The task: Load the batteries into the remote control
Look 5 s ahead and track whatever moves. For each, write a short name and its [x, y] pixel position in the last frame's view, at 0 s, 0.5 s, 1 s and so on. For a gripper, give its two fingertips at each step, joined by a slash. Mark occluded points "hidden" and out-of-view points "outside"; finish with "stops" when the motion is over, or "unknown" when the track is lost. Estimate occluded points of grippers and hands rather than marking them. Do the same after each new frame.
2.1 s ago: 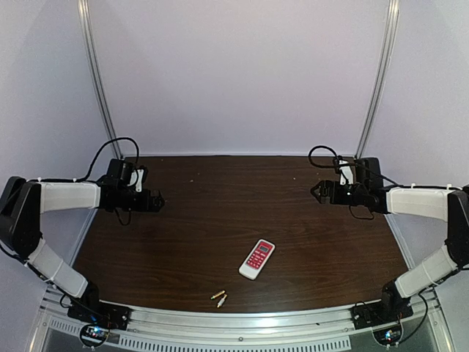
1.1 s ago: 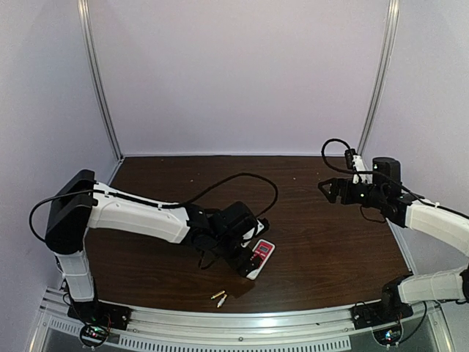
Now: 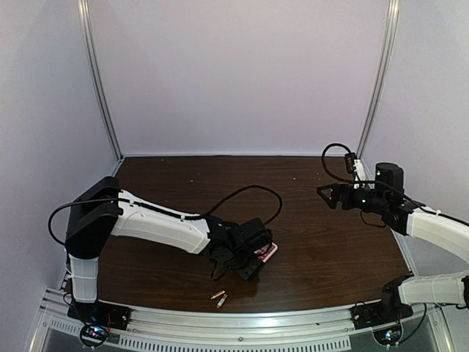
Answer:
white remote control with red face: [258, 260] [257, 251] [246, 242] [237, 237] [233, 243] [232, 247] [237, 237] [238, 224] [233, 225] [235, 213] [238, 190]
white battery cover: hidden hidden hidden hidden hidden hidden hidden [215, 217] [209, 216] [210, 208] [212, 190]
robot's left gripper: [243, 260]/[257, 272] [241, 257]/[254, 267] [231, 237]/[239, 244] [218, 243]/[220, 247] [215, 252]/[215, 253] [215, 255]/[214, 255] [206, 226]/[206, 230] [190, 196]/[194, 222] [217, 215]/[219, 228] [223, 212]/[223, 217] [226, 193]/[226, 195]
robot's right gripper: [317, 190]/[335, 187] [311, 194]/[325, 186] [292, 219]/[300, 200] [261, 250]/[269, 221] [253, 244]/[258, 216] [248, 251]/[248, 237] [252, 245]/[253, 240] [255, 230]/[256, 225] [248, 239]/[248, 236] [257, 218]/[256, 210] [256, 200]/[255, 193]

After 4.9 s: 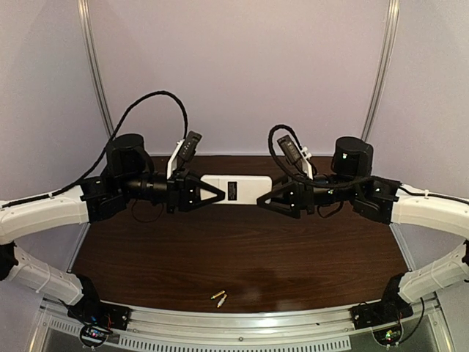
white remote control with red face: [236, 190] [241, 187] [245, 183] [246, 186] [249, 183] [253, 180] [253, 182] [251, 186] stops
white battery cover: [210, 189] [217, 187] [221, 183] [224, 186] [227, 183] [230, 179] [231, 182] [230, 186] stops
robot's left gripper: [224, 192]/[224, 195] [227, 190]/[226, 192] [221, 182]/[222, 185] [223, 183]/[226, 184] [225, 183]/[226, 183] [223, 185]/[225, 185] [221, 185]/[227, 185] [228, 186]/[236, 186] [227, 188]/[234, 188] [224, 190]/[230, 190] [224, 189]/[234, 188]
robot's right gripper: [258, 202]/[256, 194] [250, 188]/[250, 187] [254, 187]/[254, 188] [255, 190]/[255, 191] [259, 189]/[259, 189] [263, 184]/[263, 185] [262, 188]/[263, 189] [259, 191]/[260, 192] stops

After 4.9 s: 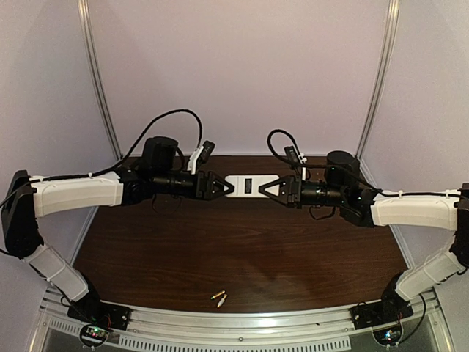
white remote control with red face: [252, 186] [250, 191] [252, 192] [259, 195] [277, 196] [275, 198] [275, 203] [268, 207] [257, 217] [252, 216] [249, 210]
white battery cover: [232, 186] [230, 191] [227, 193] [219, 200] [202, 214] [202, 230] [206, 237] [207, 238] hidden hidden [207, 238]
robot's left gripper: [223, 189]/[233, 189] [226, 189]/[235, 189] [227, 191]/[232, 191] [226, 192]/[227, 192] [204, 211]/[205, 211] [203, 228]/[206, 227] [192, 230]/[200, 226] [199, 188]/[211, 207] [225, 197]/[233, 230] [233, 208]/[239, 235] [233, 209]/[238, 230]
robot's right gripper: [259, 190]/[260, 191] [257, 194]/[258, 195] [258, 195]/[259, 197] [263, 196]/[265, 197] [283, 198]/[285, 199] [282, 202]/[283, 203] [282, 204]/[283, 205] [277, 211]/[278, 211] [265, 218]/[266, 219] [261, 219]/[261, 219] [258, 215]/[259, 217]

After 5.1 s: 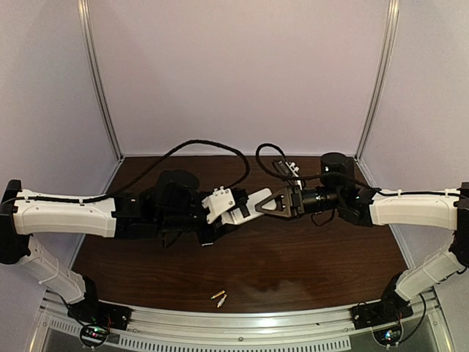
white remote control with red face: [248, 208] [248, 198] [252, 194] [261, 197] [282, 186] [288, 187] [289, 194] [288, 196] stops
robot's left gripper: [230, 206]/[238, 226] [231, 196]/[244, 212] [228, 196]/[245, 216] [199, 199]/[221, 223] [197, 233]/[213, 259] [202, 275]/[208, 288] [206, 286]/[210, 296] [211, 290]/[214, 300] [213, 288]/[216, 295] [213, 283]/[216, 292] [217, 284]/[221, 295]
robot's right gripper: [256, 208]/[258, 211] [256, 186]/[258, 189] [254, 186]/[255, 187] [267, 188]/[268, 189] [292, 173]/[293, 175] [295, 184]/[296, 185] [295, 186]/[296, 187] stops

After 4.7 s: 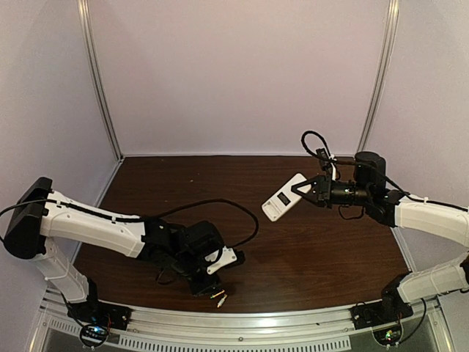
white remote control with red face: [287, 197] [286, 197] [286, 197] [285, 199] [281, 212] [266, 230] [252, 240] [247, 245] [245, 246] stops
gold battery: [218, 294] [218, 294] [218, 294] [215, 285] hidden hidden hidden hidden hidden hidden hidden
robot's left gripper: [216, 282]/[220, 291] [216, 287]/[219, 297] [213, 289]/[216, 297] [211, 282]/[212, 286] [204, 245]/[205, 249] [214, 238]/[213, 242] [218, 250]/[218, 254] [221, 255]/[221, 259] [222, 258]/[221, 262] [223, 261]/[222, 265] [224, 258]/[221, 267]
robot's right gripper: [293, 188]/[294, 190] [292, 188]/[293, 189] [292, 189]/[293, 190] [291, 190]/[292, 191] [287, 200]/[288, 202] [272, 219]/[273, 220] [253, 232]/[254, 234] [249, 234]/[250, 236] [247, 237]/[249, 239] stops

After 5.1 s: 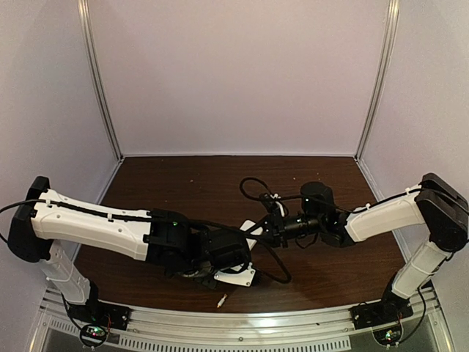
white remote control with red face: [242, 246] [240, 243] [240, 237] [242, 222] [243, 221] [244, 219] [244, 220] [245, 221] [245, 222] [245, 225] [245, 227]
gold battery: hidden hidden [223, 251] [223, 234] [224, 232] [224, 231] [225, 232] [226, 233] [226, 234] [228, 236] [229, 238]
robot's left gripper: [224, 257]/[220, 267] [224, 247]/[219, 265] [201, 197]/[208, 218] [204, 210]/[212, 219] [212, 216]/[219, 222] [214, 220]/[220, 225] [216, 223]/[220, 228] [218, 226]/[221, 229] [220, 226]/[222, 228] [223, 227]/[225, 230] [224, 229]/[226, 232]
robot's right gripper: [244, 236]/[245, 238] [243, 234]/[244, 236] [246, 227]/[247, 229] [249, 212]/[250, 214] [250, 210]/[250, 212] [251, 210]/[251, 212] [251, 210]/[251, 212] [251, 211]/[251, 214] [252, 213]/[252, 215] [251, 215]/[251, 217] [251, 217]/[252, 219]

